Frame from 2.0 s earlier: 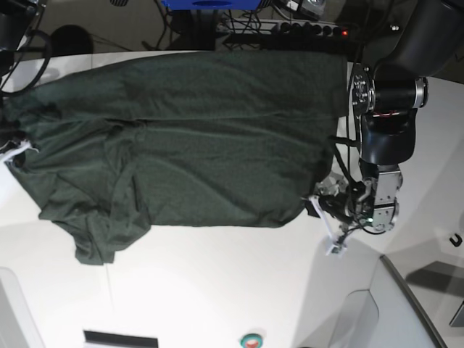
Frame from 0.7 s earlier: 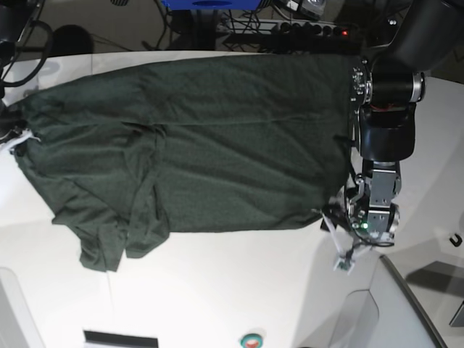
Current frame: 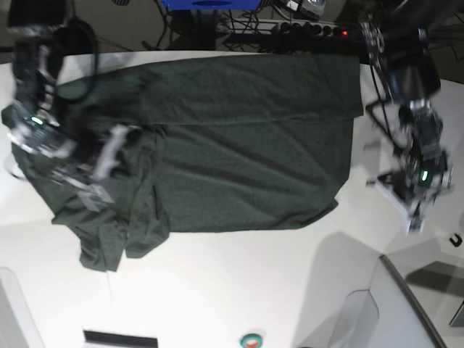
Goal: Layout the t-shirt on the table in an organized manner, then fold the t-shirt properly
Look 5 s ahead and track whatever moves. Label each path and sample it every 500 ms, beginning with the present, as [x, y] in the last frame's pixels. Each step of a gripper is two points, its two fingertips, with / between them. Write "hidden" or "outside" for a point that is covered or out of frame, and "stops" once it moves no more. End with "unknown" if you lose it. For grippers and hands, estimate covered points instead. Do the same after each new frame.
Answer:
dark green t-shirt: [183, 152] [183, 152] [177, 150] [172, 149] stops
robot's left gripper: [396, 198]/[396, 198] [389, 109]/[389, 109] [368, 149]/[368, 149] [321, 174]/[321, 174] [309, 149]/[309, 149] [340, 200]/[340, 200] [330, 209]/[320, 206] [330, 210]/[310, 201] [313, 206]/[293, 197] [324, 221]/[308, 214] [322, 215]/[303, 207]
robot's right gripper: [135, 176]/[134, 176] [196, 180]/[195, 181] [149, 166]/[149, 166] [144, 158]/[144, 158] [144, 159]/[143, 159] stops

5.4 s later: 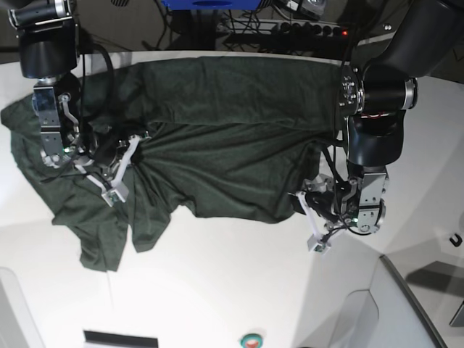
dark green t-shirt: [169, 148] [170, 148] [175, 148] [177, 150] [178, 149] [182, 153] [181, 152] [181, 152] [182, 152] [187, 153] [205, 148]
robot's left gripper: [314, 205]/[295, 198] [304, 201]/[303, 201] [336, 228]/[335, 227] [339, 215]/[338, 214] [340, 197]/[339, 196] [345, 238]/[344, 238] [384, 246]/[342, 238] [312, 157]/[312, 157] [310, 116]/[310, 116] [327, 107]/[327, 107] [354, 101]/[354, 101]
robot's right gripper: [142, 162]/[142, 162] [142, 162]/[142, 162] [143, 161]/[142, 161] [147, 174]/[146, 175] [71, 226]/[50, 223] [59, 181]/[40, 177] [50, 181]/[30, 180] [29, 182]/[16, 179] [28, 156]/[27, 156] [37, 141]/[36, 141] [33, 137]/[32, 137]

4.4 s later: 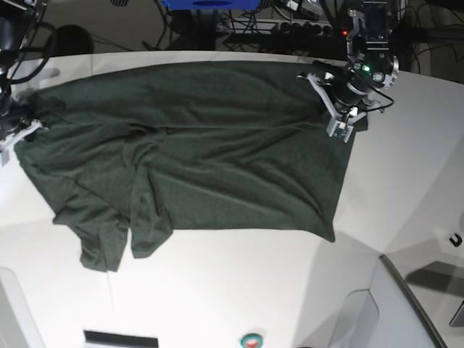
dark green t-shirt: [184, 154] [203, 148] [216, 145] stops
robot's left gripper: [324, 107]/[324, 107] [352, 101]/[352, 101] [370, 134]/[370, 134] [422, 84]/[422, 84] [423, 84]/[423, 84] [423, 84]/[423, 84] [417, 76]/[417, 76] stops
robot's right gripper: [35, 141]/[35, 141] [33, 126]/[33, 126] [87, 221]/[80, 221] [180, 232]/[167, 235] [175, 236]/[153, 239] [166, 229]/[149, 230] [160, 219]/[155, 219] [162, 224]/[161, 224] [168, 222]/[154, 225] [164, 213]/[160, 213] [167, 213]/[166, 213]

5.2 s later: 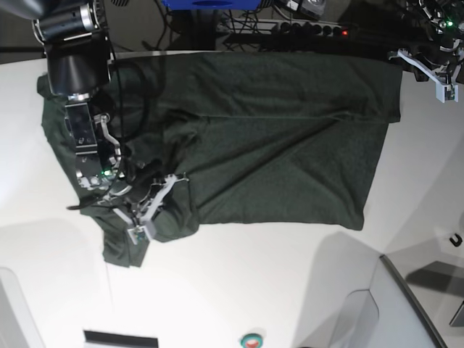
robot's left gripper: [419, 77]/[419, 77] [425, 80]/[425, 80] [427, 79]/[426, 79] [427, 82]/[427, 82] [431, 90]/[431, 90] [431, 90]/[431, 90] [437, 94]/[437, 94] [431, 138]/[428, 138] [403, 185]/[374, 185] [375, 192]/[355, 195] [362, 193]/[361, 193]
robot's right gripper: [171, 208]/[171, 208] [258, 167]/[258, 168] [321, 127]/[318, 133] [92, 236]/[72, 235] [89, 215]/[72, 213] [91, 200]/[73, 198] [83, 196]/[83, 196] [75, 197]/[74, 197] stops

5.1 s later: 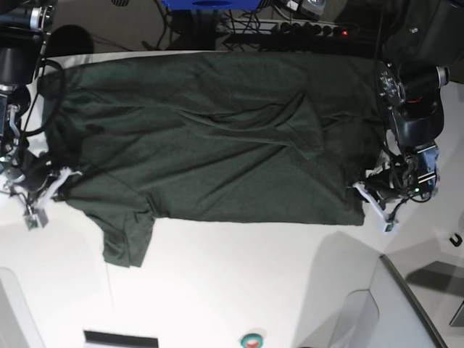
dark green t-shirt: [217, 143] [214, 138] [212, 133] [210, 129] [210, 129] [210, 129] [210, 129] [210, 129] [211, 131] [213, 135] [215, 144]
robot's left gripper: [360, 194]/[359, 194] [382, 187]/[381, 186] [381, 142]/[380, 142] [387, 156]/[360, 141] [460, 128]/[431, 123] [438, 121]/[410, 118] [416, 158]/[389, 155] [399, 166]/[373, 163] [384, 169]/[359, 167] [362, 187]/[361, 187] [368, 229]/[366, 229]
robot's right gripper: [71, 202]/[70, 202] [70, 198]/[69, 198] [69, 169]/[65, 169] [77, 211]/[61, 212] [96, 202]/[81, 201] [91, 199]/[90, 199] [92, 199]/[91, 199] [92, 199]/[92, 199] [92, 199]/[92, 199] [90, 211]/[89, 211] [84, 238]/[84, 238]

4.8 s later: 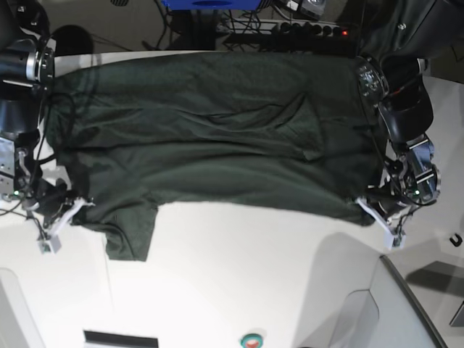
dark green t-shirt: [215, 139] [216, 150] [216, 147] [214, 137] [210, 123] [209, 118] stops
robot's left gripper: [367, 215]/[366, 215] [365, 241]/[364, 241] [377, 223]/[375, 223] [384, 190]/[382, 190] [384, 147]/[383, 147] [392, 131]/[391, 131] [386, 115]/[385, 115] [372, 108]/[371, 107] [420, 120]/[390, 114] outside/[438, 100] outside/[440, 94]
robot's right gripper: [86, 225]/[85, 225] [82, 249]/[82, 249] [85, 246]/[84, 247] [81, 216]/[81, 217] [74, 164]/[73, 164] [77, 137]/[76, 137] [81, 127]/[81, 127] [85, 122]/[80, 123] [81, 157]/[64, 161] [109, 221]/[95, 224] [104, 214]/[103, 214]

